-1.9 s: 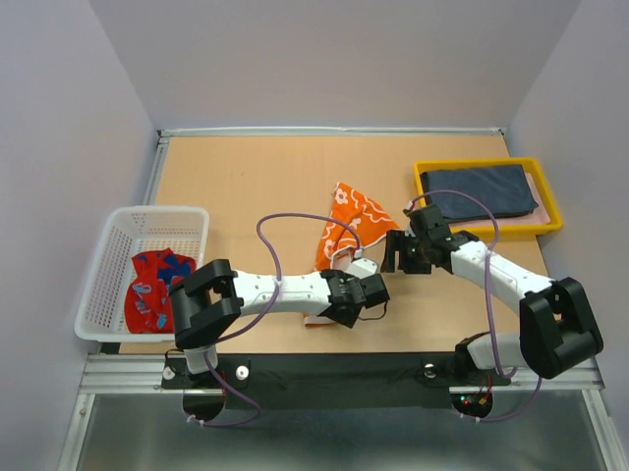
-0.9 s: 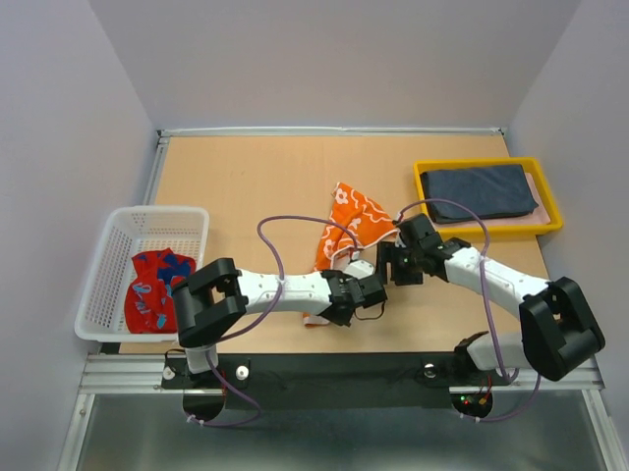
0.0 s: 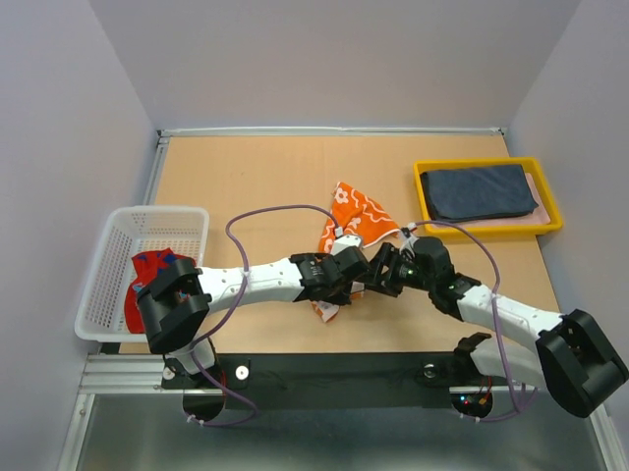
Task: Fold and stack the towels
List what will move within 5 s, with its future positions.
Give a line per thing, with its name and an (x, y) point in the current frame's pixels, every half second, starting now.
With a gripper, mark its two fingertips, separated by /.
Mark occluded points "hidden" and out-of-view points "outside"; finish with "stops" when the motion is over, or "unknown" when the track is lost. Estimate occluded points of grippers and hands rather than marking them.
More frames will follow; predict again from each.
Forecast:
orange and white towel: (350, 245) (350, 245) (350, 245) (351, 246) (352, 226) (338, 139) (333, 183) (342, 232) (347, 230) (346, 231) (348, 238)
robot's left gripper: (343, 297)/(343, 297) (343, 298)/(344, 298) (340, 296)/(340, 296) (320, 286)/(320, 286) (294, 236)/(295, 236) (270, 99)/(271, 99) (251, 140)/(251, 140) (263, 169)/(263, 169) (291, 163)/(292, 163) (298, 178)/(298, 178) (302, 238)/(303, 238)
robot's right gripper: (350, 278)/(361, 285) (350, 289)/(360, 298) (360, 290)/(360, 290) (368, 295)/(368, 295) (378, 238)/(378, 238) (401, 105)/(401, 105) (428, 136)/(428, 136) (404, 163)/(404, 163) (380, 161)/(380, 161) (383, 191)/(383, 191) (391, 234)/(391, 234)

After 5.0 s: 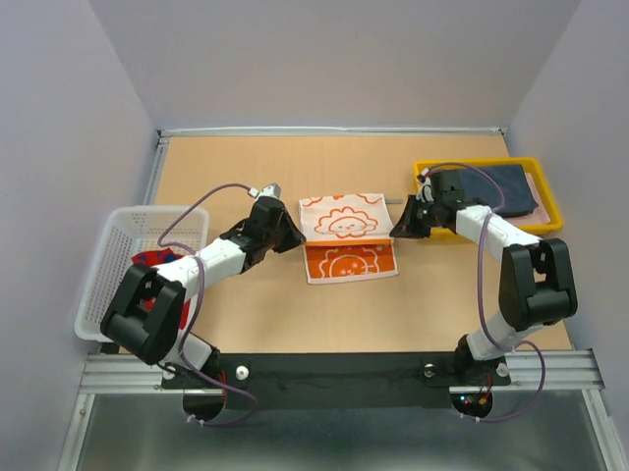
orange and white towel: (348, 238) (349, 241) (350, 244) (350, 247) (350, 249) (350, 249) (350, 252) stops
robot's left gripper: (302, 238)/(303, 238) (307, 253)/(307, 253) (311, 276)/(311, 276) (302, 283)/(324, 278) (303, 273)/(327, 269) (311, 282)/(315, 282) (312, 285)/(312, 285) (308, 286)/(308, 286) (287, 280)/(312, 276) (320, 213)/(326, 212) (304, 227)/(307, 225)
robot's right gripper: (391, 234)/(391, 234) (397, 243)/(397, 243) (399, 261)/(399, 261) (399, 261)/(408, 264) (397, 253)/(406, 255) (396, 264)/(406, 267) (396, 270)/(396, 270) (397, 280)/(397, 280) (395, 252)/(402, 254) (375, 200)/(380, 203) (375, 216)/(380, 219)

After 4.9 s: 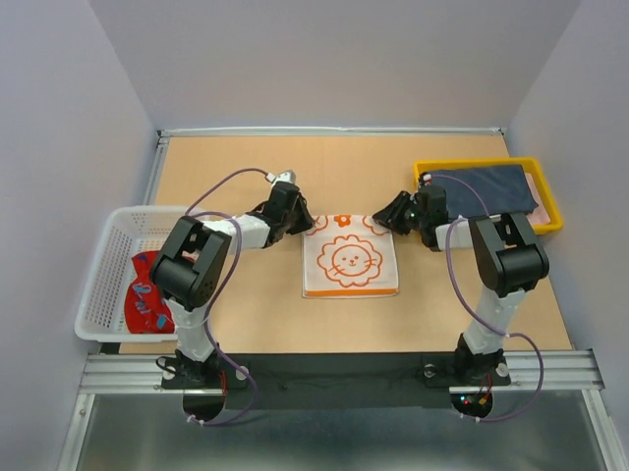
orange and white towel: (350, 256) (350, 256) (350, 256) (343, 277) (343, 285) (343, 285) (343, 285) (344, 283) (347, 278) (350, 274) (350, 272)
robot's left gripper: (310, 223)/(314, 222) (288, 228)/(304, 222) (256, 220)/(286, 211) (242, 236)/(273, 229) (253, 221)/(285, 227) (260, 225)/(290, 235) (269, 223)/(297, 237) (295, 215)/(315, 232) (307, 223)/(317, 234) (305, 230)/(313, 238) (306, 231)/(309, 234)
robot's right gripper: (373, 215)/(378, 219) (381, 214)/(388, 217) (348, 277)/(358, 275) (332, 327)/(342, 321) (370, 240)/(386, 233) (384, 241)/(394, 237) (384, 248)/(389, 246) (384, 252)/(384, 252) (386, 235)/(386, 235) stops

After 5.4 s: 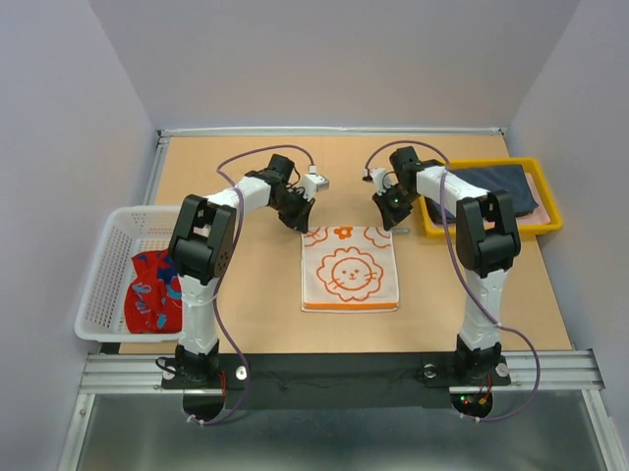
orange and white towel: (350, 269) (347, 263) (344, 261) (344, 265) (345, 267) (346, 269) (344, 270) (342, 269) (339, 268) (336, 267) (332, 270)
robot's left gripper: (306, 231)/(306, 231) (301, 214)/(301, 214) (298, 235)/(298, 235) (304, 254)/(304, 254) (300, 260)/(300, 260) (299, 269)/(299, 269) (289, 277)/(307, 278) (300, 266)/(313, 267) (304, 290)/(304, 290) (293, 278)/(293, 278) (285, 271)/(285, 271)
robot's right gripper: (388, 228)/(388, 228) (385, 207)/(385, 207) (387, 229)/(387, 229) (391, 242)/(391, 242) (391, 251)/(391, 251) (393, 262)/(393, 262) (387, 275)/(395, 272) (378, 266)/(384, 266) (384, 290)/(390, 291) (378, 258)/(385, 259) (372, 288)/(378, 290)

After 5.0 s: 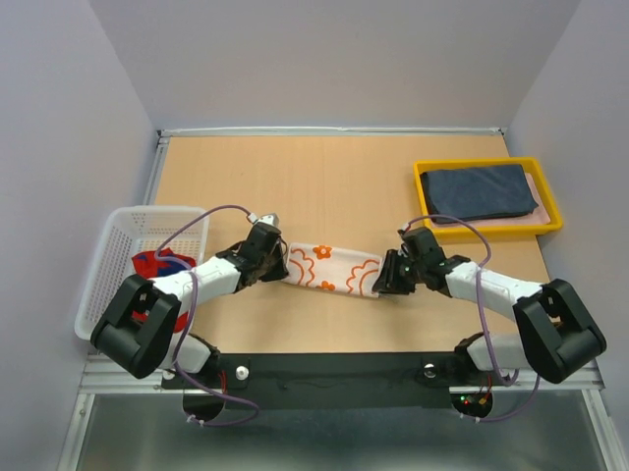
orange and white towel: (332, 270) (334, 270) (334, 270) (334, 270) (334, 270) (334, 270) (335, 269) (335, 269) (353, 254) (384, 225) (422, 197)
robot's left gripper: (285, 271)/(285, 271) (308, 243)/(335, 249) (362, 282)/(379, 297) (370, 285)/(383, 300) (376, 289)/(376, 289) (375, 286)/(375, 286) (374, 283)/(374, 283) (375, 284)/(375, 284) (366, 272)/(388, 290) (284, 220)/(316, 233) (268, 232)/(299, 242)
robot's right gripper: (372, 288)/(378, 290) (401, 246)/(429, 255) (415, 251)/(443, 262) (412, 258)/(440, 269) (403, 258)/(428, 271) (383, 260)/(399, 277) (368, 261)/(379, 279) (357, 260)/(365, 274) (364, 257)/(364, 257) (402, 200)/(402, 200) (452, 177)/(452, 177)

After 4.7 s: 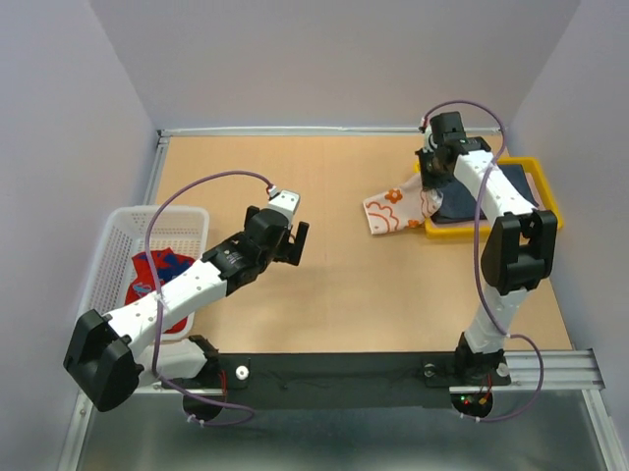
orange and white towel: (402, 206) (439, 189) (450, 184) (460, 187) (462, 188) (464, 187) stops
red and blue towel: (159, 290) (159, 290) (159, 290) (159, 290) (159, 290) (159, 290) (159, 290) (159, 291) (160, 288) (175, 226) (283, 177)
robot's left gripper: (265, 234)/(297, 245) (268, 230)/(299, 240) (270, 231)/(301, 242) (270, 231)/(301, 242) (270, 232)/(301, 243) (271, 232)/(301, 242) (245, 219)/(278, 222) (154, 245)/(177, 224) (159, 281)/(165, 273) (158, 195)/(158, 195) (290, 167)/(296, 166)
robot's right gripper: (426, 188)/(426, 188) (471, 169)/(471, 169) (486, 164)/(486, 164) (490, 164)/(490, 164) (483, 170)/(483, 170) (498, 180)/(525, 172) (493, 169)/(527, 172) (394, 215)/(425, 210) (390, 221)/(421, 217) (390, 232)/(421, 228) (400, 211)/(433, 208)

